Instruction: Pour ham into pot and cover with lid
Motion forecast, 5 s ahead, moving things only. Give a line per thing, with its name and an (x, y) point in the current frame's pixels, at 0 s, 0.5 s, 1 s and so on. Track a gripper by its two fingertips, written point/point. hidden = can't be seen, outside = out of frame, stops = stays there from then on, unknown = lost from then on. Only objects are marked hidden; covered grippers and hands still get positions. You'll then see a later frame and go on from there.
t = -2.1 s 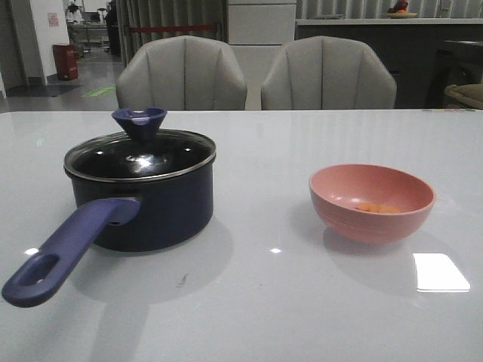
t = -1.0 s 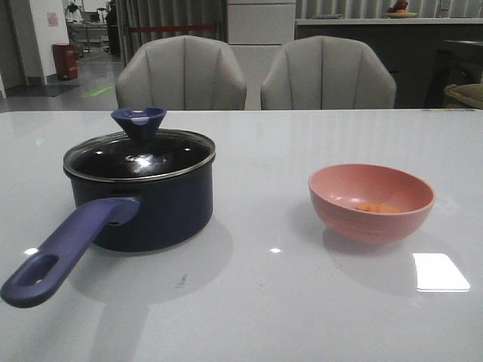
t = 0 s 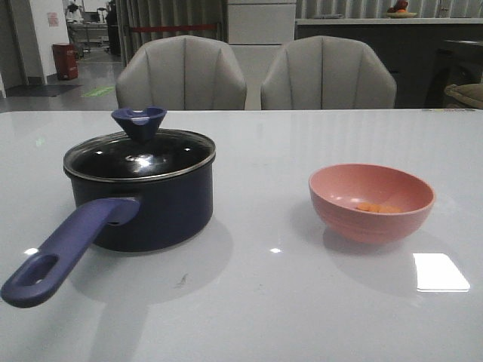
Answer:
glass lid with blue knob: (140, 149) (140, 149) (140, 149) (140, 149) (140, 149) (140, 149) (136, 144) (121, 126) (85, 113) (14, 140) (11, 218)
left gripper: outside outside outside (101, 98)/(180, 104) (99, 119)/(178, 123) (105, 126)/(180, 129) (108, 127)/(170, 128) (92, 107)/(157, 108) (59, 92)/(110, 92) (0, 117)/(6, 118) (0, 194)/(0, 195)

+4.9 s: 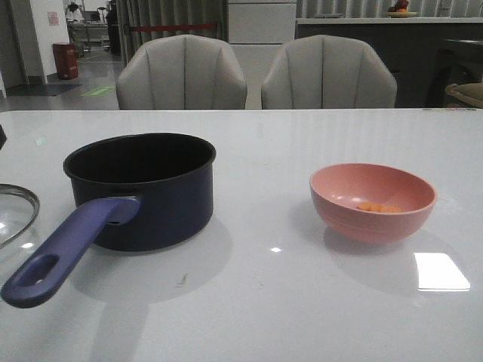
glass lid with blue knob: (11, 214) (12, 229) (11, 232) stops
left gripper: (0, 189)/(0, 190) (0, 208)/(0, 209) (0, 211)/(0, 213) (0, 208)/(0, 210) (0, 139)/(0, 139) outside outside outside outside outside outside

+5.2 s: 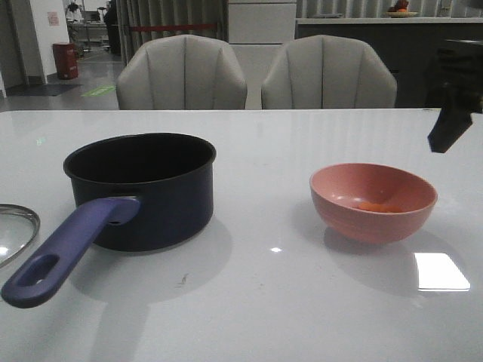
pink bowl: (372, 202) (368, 196) (361, 189) (248, 105) (169, 52) (122, 30) (124, 51) (123, 44) (160, 27) (286, 84) (344, 156)
orange ham slices: (378, 210) hidden hidden (202, 83) (175, 75) (127, 64) (151, 132) hidden hidden hidden hidden
right gripper: (435, 150)/(481, 155) (415, 170)/(450, 178) (394, 189)/(417, 200) (282, 102)/(309, 102) (195, 51)/(224, 49) (133, 34)/(163, 39) (143, 83)/(167, 84) (137, 64)/(164, 67) (178, 13)/(210, 16) (317, 78)/(351, 72) (367, 150)/(403, 142)

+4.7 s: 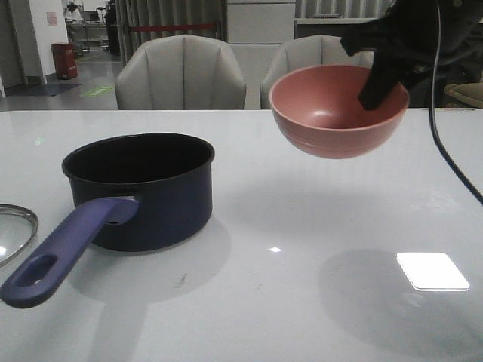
pink bowl: (339, 111) (346, 178) (349, 206) stops
right gripper: (366, 106)/(400, 100) (368, 171)/(404, 164) (377, 147)/(417, 141) (430, 48)/(461, 45) outside outside outside outside outside outside outside

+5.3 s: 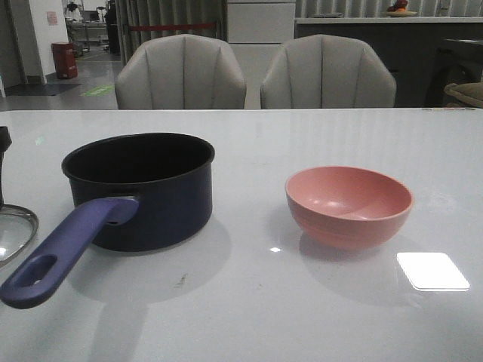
glass lid with blue knob: (11, 232) (13, 232) (15, 200) (41, 130) (104, 107) (139, 134) (137, 145) (137, 149) stops
left gripper: (0, 207)/(0, 207) (0, 214)/(0, 215) (0, 184)/(0, 185) (15, 114)/(43, 115) (67, 88)/(129, 91) (107, 114)/(167, 120) (108, 126)/(166, 133) outside outside outside outside

